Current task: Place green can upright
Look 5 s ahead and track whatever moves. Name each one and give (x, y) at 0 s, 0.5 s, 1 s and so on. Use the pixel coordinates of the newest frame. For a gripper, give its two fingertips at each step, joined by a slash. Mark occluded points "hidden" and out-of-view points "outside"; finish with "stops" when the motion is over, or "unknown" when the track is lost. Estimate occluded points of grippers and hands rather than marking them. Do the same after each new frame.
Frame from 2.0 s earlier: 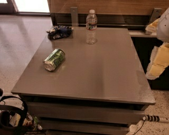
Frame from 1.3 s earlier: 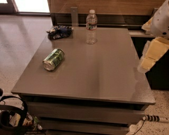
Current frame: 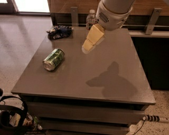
robot gripper: (84, 53)/(115, 27) (82, 50)/(120, 30) (76, 44)/(118, 41) (71, 40)/(114, 46) (67, 38)/(109, 50) (65, 38)/(107, 48) (55, 40)/(96, 49) (45, 45)/(87, 53) (39, 49)/(80, 56) (37, 50)/(75, 59) (42, 52)/(73, 61)

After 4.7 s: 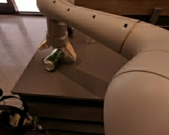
green can: (54, 60) (54, 60) (54, 60) (55, 60) (55, 59) (60, 52) (65, 44) (69, 38) (69, 32) (69, 28) (68, 30)
robot gripper: (38, 50)/(75, 60) (43, 54)/(71, 62) (47, 55)/(68, 62) (49, 55)/(65, 61) (49, 55)/(65, 60) (53, 47)/(70, 51) (57, 40)/(74, 41) (60, 33)/(77, 33) (59, 30)/(75, 28) (58, 28)/(74, 24) (57, 29)/(71, 24)

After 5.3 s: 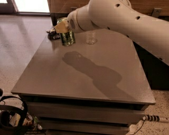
green can: (66, 32) (71, 28) (69, 28) (63, 30) (58, 32) (59, 35) (62, 39) (61, 43) (58, 47) stops
robot gripper: (55, 30)/(69, 24) (63, 26)/(72, 20) (61, 27)/(69, 19) (55, 31)/(63, 19) (49, 35)/(57, 19) (50, 37)/(59, 22) (53, 41)/(62, 27) (53, 44)/(61, 31) (50, 48)/(58, 35) (51, 49)/(59, 37) (51, 49)/(59, 37)

